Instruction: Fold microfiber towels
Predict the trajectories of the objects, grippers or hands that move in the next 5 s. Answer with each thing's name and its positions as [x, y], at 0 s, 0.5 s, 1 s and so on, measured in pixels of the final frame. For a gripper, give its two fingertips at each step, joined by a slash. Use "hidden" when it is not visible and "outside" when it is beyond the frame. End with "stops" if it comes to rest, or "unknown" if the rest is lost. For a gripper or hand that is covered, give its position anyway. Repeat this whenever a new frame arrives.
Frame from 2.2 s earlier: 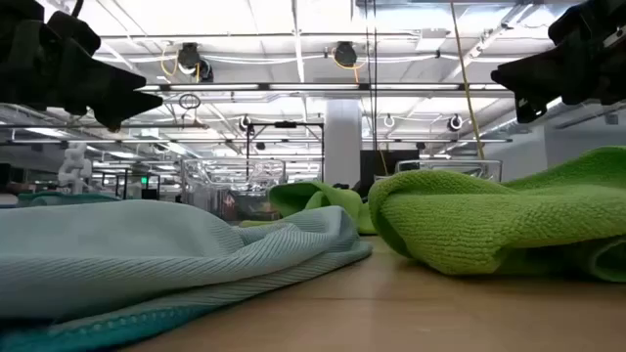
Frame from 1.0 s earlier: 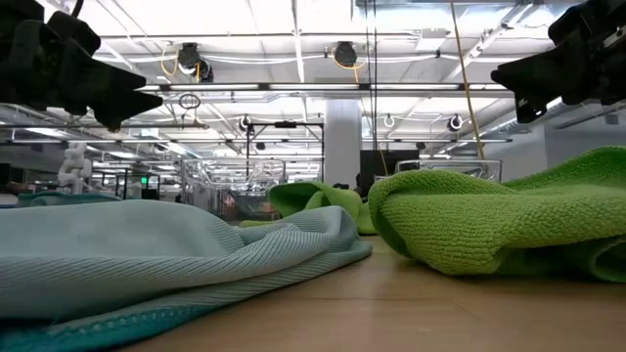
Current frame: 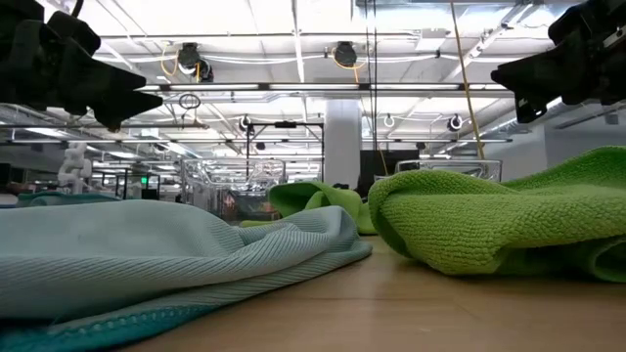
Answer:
robot's right gripper: [496, 92]/[492, 95] [496, 92]/[492, 95] [496, 92]/[492, 95] [496, 92]/[492, 95] [496, 92]/[492, 95] [495, 84]/[491, 88] [497, 24]/[493, 29] outside outside outside outside

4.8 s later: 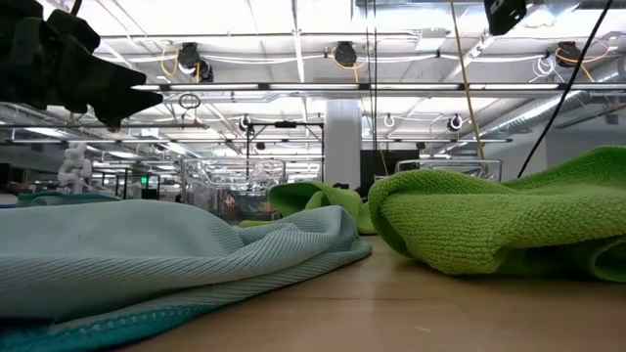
robot's left gripper: [163, 99]/[145, 81] [164, 87]/[147, 60] [162, 92]/[142, 66] [163, 84]/[144, 59] [164, 83]/[144, 61] [162, 75]/[145, 55] [146, 25]/[146, 25] [151, 9]/[151, 9] [187, 10]/[187, 10] [200, 26]/[199, 24] [212, 17]/[211, 15]
robot's right gripper: outside outside outside outside outside outside outside outside [447, 1]/[445, 8] [454, 32]/[453, 38] [490, 71]/[488, 77]

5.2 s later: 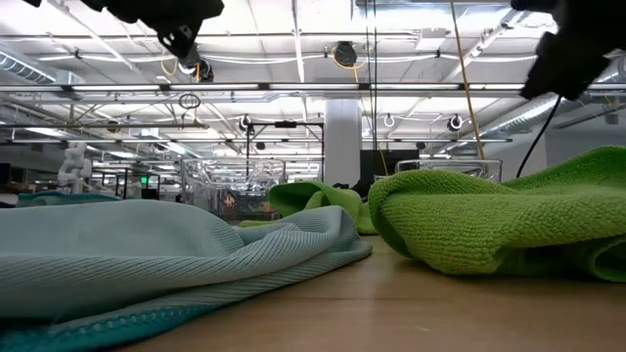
pale blue microfiber towel with teal trim: hidden hidden hidden hidden hidden hidden [548, 121] [481, 74] [489, 83] [508, 118] [480, 115]
robot's left gripper: [221, 8]/[219, 6] [230, 11]/[228, 8] [230, 11]/[228, 8] [233, 12]/[231, 10] [233, 12]/[231, 10] [233, 12]/[231, 10] [233, 12]/[231, 10] [237, 15]/[235, 13] [250, 4]/outside outside [283, 27]/[270, 0]
robot's right gripper: [529, 91]/[526, 97] outside outside outside outside outside [500, 39]/[500, 39] outside outside outside outside

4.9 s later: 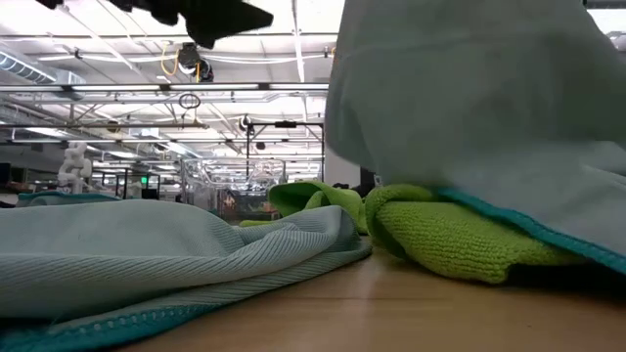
pale blue microfiber towel with teal trim: [484, 112] [468, 121] [475, 116] [495, 113] [475, 117] [460, 119] stops
robot's left gripper: [273, 20]/outside [310, 57]/[303, 39] [336, 59]/[325, 24] outside [368, 56]/[314, 10] [254, 198]/[196, 197] [224, 195]/[165, 209] [242, 196]/[213, 207] [241, 192]/[222, 196] [251, 191]/[234, 191] [242, 203]/[223, 205]

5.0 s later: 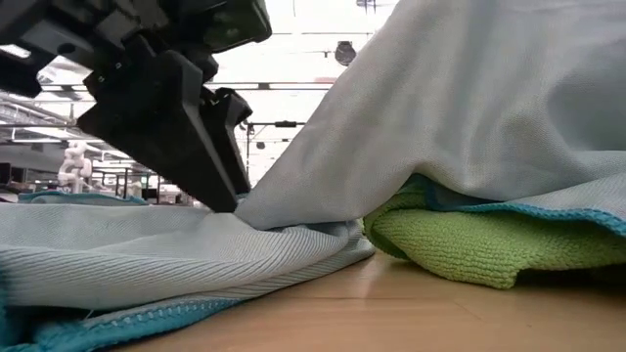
pale blue microfiber towel with teal trim: [464, 119] [464, 119] [468, 112] [438, 119] [425, 129] [425, 139] [414, 152] [386, 167] [362, 180] [348, 191] [347, 194]
robot's left gripper: [242, 203]/[223, 205] [247, 195]/[240, 195] [236, 125]/[235, 125] outside outside outside outside outside outside outside outside
robot's right gripper: outside outside outside outside outside outside outside outside outside/[558, 6] outside outside

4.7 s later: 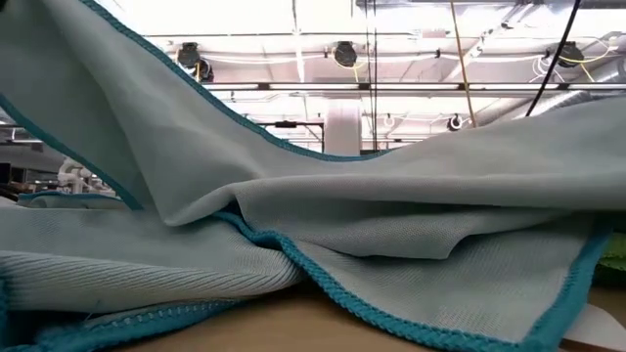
robot's right gripper: outside outside/[595, 180] [519, 123]/[496, 130] outside/[521, 8] [583, 91]/[561, 129] [572, 117]/[553, 165] [543, 106]/[524, 159] [561, 34]/[514, 115] outside/[501, 55] [531, 74]/[450, 107] [413, 223]/[373, 175]

